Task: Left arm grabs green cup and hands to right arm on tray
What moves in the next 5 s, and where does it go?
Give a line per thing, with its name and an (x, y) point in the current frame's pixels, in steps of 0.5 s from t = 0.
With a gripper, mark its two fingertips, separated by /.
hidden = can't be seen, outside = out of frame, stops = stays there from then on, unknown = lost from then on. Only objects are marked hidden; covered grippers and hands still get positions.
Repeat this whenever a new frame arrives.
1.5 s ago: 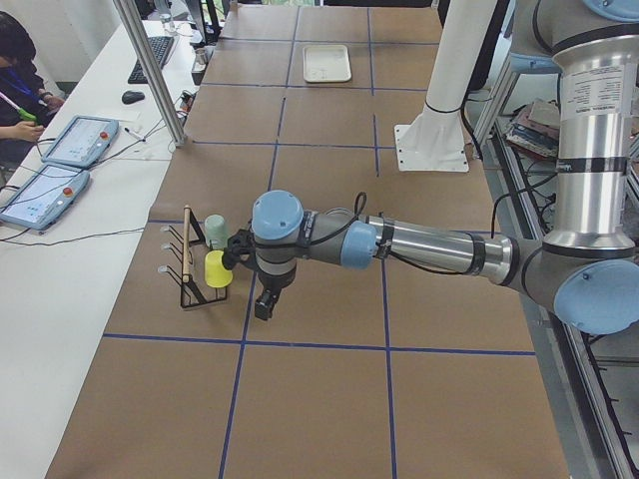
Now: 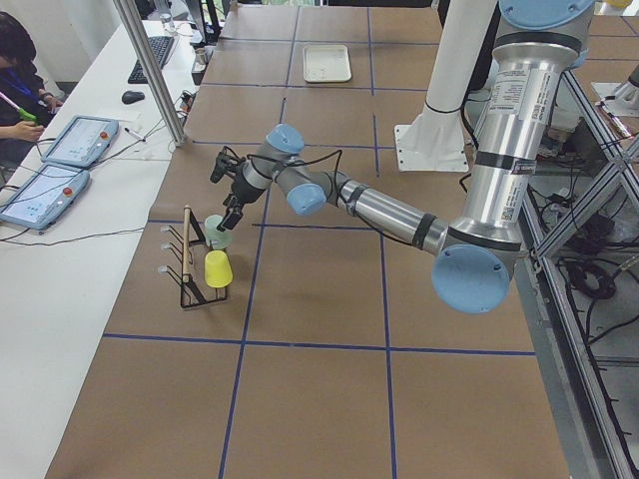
robot's left gripper: (220, 230)/(226, 207) (212, 221)/(215, 198) (212, 233)/(215, 210) (215, 235)/(218, 213) (218, 237)/(222, 215) (218, 239)/(222, 218) (211, 236)/(216, 215) (209, 235)/(214, 215) (209, 238)/(215, 219) stops

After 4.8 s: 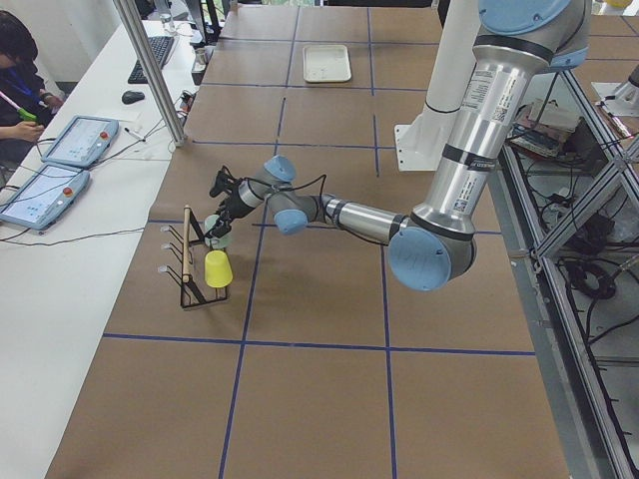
pale green cup: (217, 232) (211, 223) (206, 214) (211, 197) (220, 179) (239, 155) hidden hidden hidden hidden hidden
robot's left gripper: (208, 237)/(213, 221) (205, 234)/(209, 220) (196, 218)/(201, 204) (194, 205)/(200, 190) (211, 190)/(214, 173) (236, 170)/(234, 152) (264, 137)/(259, 118) (301, 111)/(296, 92) (316, 101)/(310, 82) (326, 98)/(321, 80) (330, 96)/(324, 78)
robot's right gripper: (327, 7)/outside (327, 7)/outside (326, 6)/outside (326, 7)/outside (324, 8)/(321, 2) (312, 7)/(313, 4) (308, 23)/(311, 26) (318, 30)/(319, 40) (331, 31)/(333, 49) (344, 38)/(345, 59) (344, 47)/(347, 68)

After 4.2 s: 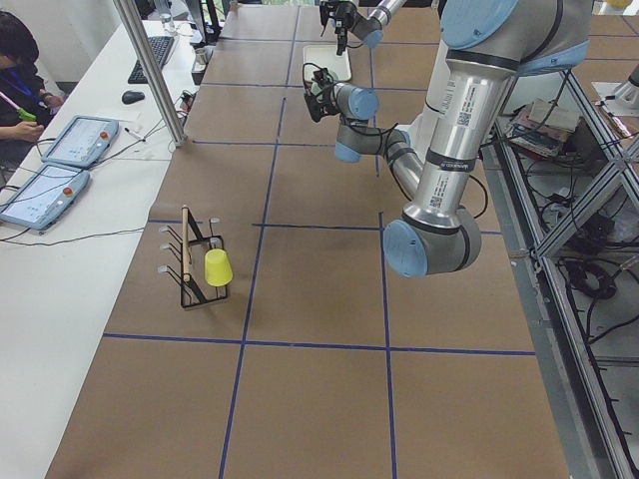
robot's left gripper: (321, 98)/(315, 80) (329, 97)/(323, 80) (331, 94)/(325, 77) (336, 90)/(330, 72) (340, 89)/(334, 73) (342, 90)/(335, 73) (343, 89)/(336, 73) (343, 87)/(337, 70) (343, 88)/(337, 71) stops
robot's right gripper: (338, 34)/(339, 54) (344, 41)/(346, 62) (345, 49)/(347, 69) (344, 48)/(346, 69) (343, 48)/(345, 68) (341, 50)/(344, 69) (340, 53)/(343, 71) (340, 56)/(342, 70) (342, 59)/(343, 70) (343, 62)/(344, 70) (344, 66)/(345, 67)

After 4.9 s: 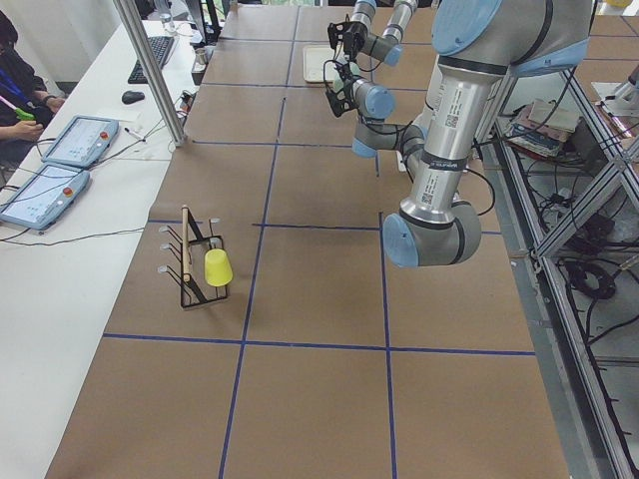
pale green cup: (351, 70) (351, 71) (351, 71) (343, 76) (328, 79) (313, 70) (312, 57) (317, 41) (321, 26) (324, 26) (324, 37)
robot's left gripper: (345, 92)/(337, 69) (345, 92)/(336, 68) (338, 94)/(329, 70) (314, 108)/(305, 83) (293, 141)/(285, 115) (280, 173)/(278, 149) (282, 207)/(291, 186) (283, 272)/(296, 245) (310, 322)/(318, 289) (321, 330)/(326, 295) (321, 330)/(325, 295)
robot's right gripper: (344, 66)/(344, 67) (345, 66)/(345, 67) (346, 65)/(346, 65) (345, 67)/(345, 68) (322, 74)/(322, 74) (308, 68)/(308, 68) (308, 50)/(308, 50) (311, 27)/(311, 26) (323, 21)/(323, 21) (327, 23)/(327, 23) (328, 42)/(328, 42)

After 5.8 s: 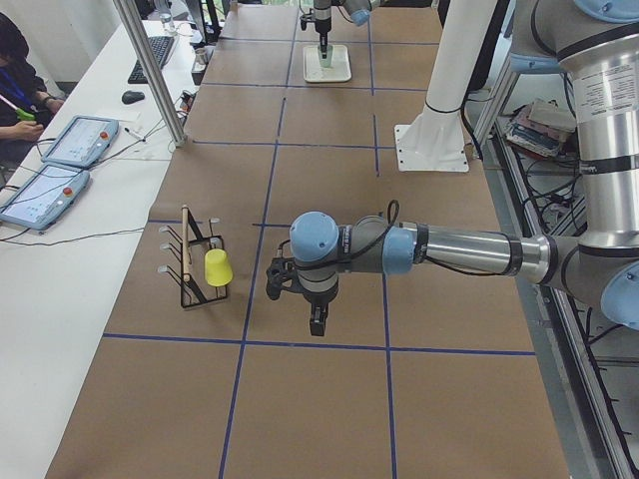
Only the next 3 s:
robot's right gripper: (326, 58)/(326, 57) (320, 54)/(320, 45) (322, 36)/(321, 25) (333, 16)/(330, 6) (342, 13)/(340, 4) stops

